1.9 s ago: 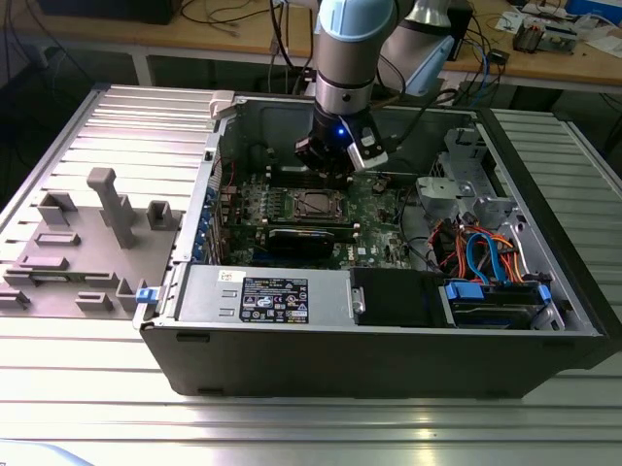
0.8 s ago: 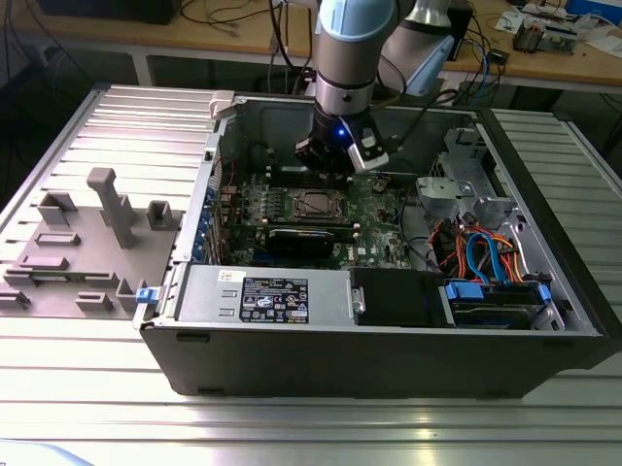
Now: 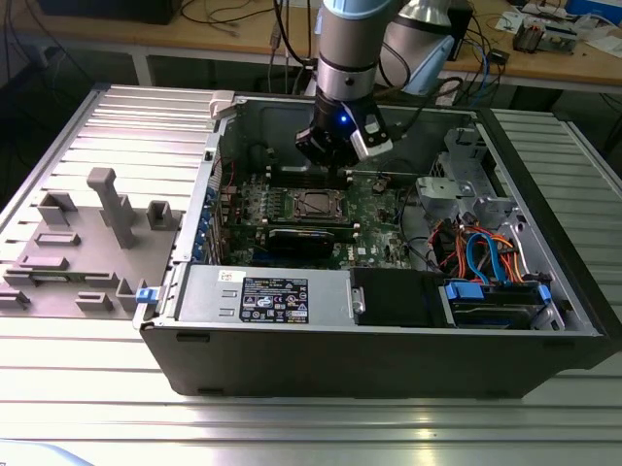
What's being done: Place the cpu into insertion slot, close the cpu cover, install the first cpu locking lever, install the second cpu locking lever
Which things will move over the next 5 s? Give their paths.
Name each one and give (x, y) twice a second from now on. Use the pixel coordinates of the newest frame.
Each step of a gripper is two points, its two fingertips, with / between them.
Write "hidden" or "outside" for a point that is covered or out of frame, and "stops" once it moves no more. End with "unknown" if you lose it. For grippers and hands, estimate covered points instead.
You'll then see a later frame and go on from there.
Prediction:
gripper: (331, 179)/(331, 179) (332, 184)/(332, 184) (332, 187)/(332, 187) (332, 188)/(332, 188) (332, 188)/(332, 188) (332, 189)/(332, 189) (333, 187)/(332, 187) (333, 187)/(332, 187) (333, 190)/(333, 190) (333, 192)/(333, 192) (334, 195)/(333, 195)

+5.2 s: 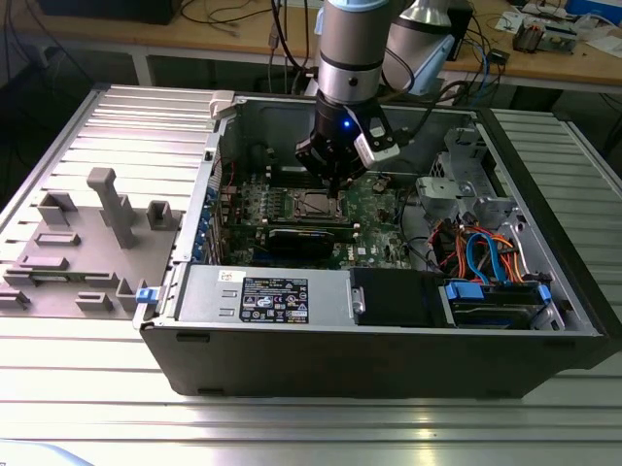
gripper: (334, 195)/(333, 195) (334, 195)/(333, 195) (334, 195)/(333, 195) (333, 195)/(333, 195) (334, 199)/(333, 199) (333, 205)/(333, 205) (331, 209)/(330, 209) (330, 212)/(330, 212) (322, 212)/(322, 212) (319, 213)/(319, 213) (304, 216)/(303, 216)

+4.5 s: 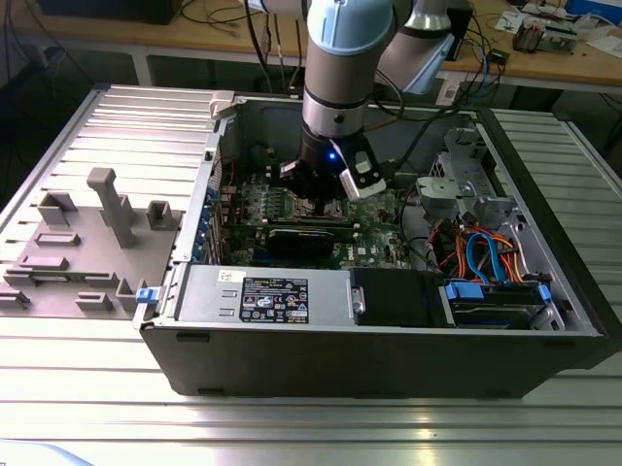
metal cpu locking lever: (325, 212) (320, 213) (317, 214) (317, 214) (317, 214) (317, 214) (316, 214) stops
gripper: (319, 213)/(319, 213) (304, 216)/(303, 216) (304, 216)/(303, 216) (304, 216)/(303, 216) (304, 216)/(303, 216) (303, 217)/(303, 217) (303, 218)/(303, 218) (301, 219)/(301, 219) stops

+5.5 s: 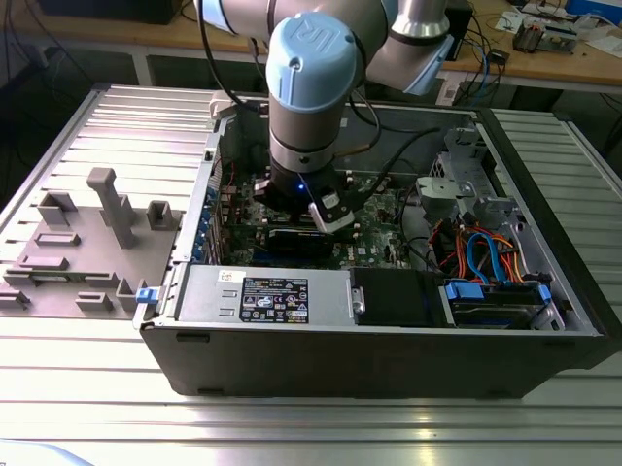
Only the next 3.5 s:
gripper: (296, 219)/(295, 219) (295, 218)/(295, 218) (294, 217)/(293, 217) (293, 218)/(292, 218) (292, 218)/(291, 218) (290, 216)/(290, 216) (290, 211)/(290, 211) (290, 206)/(290, 206)

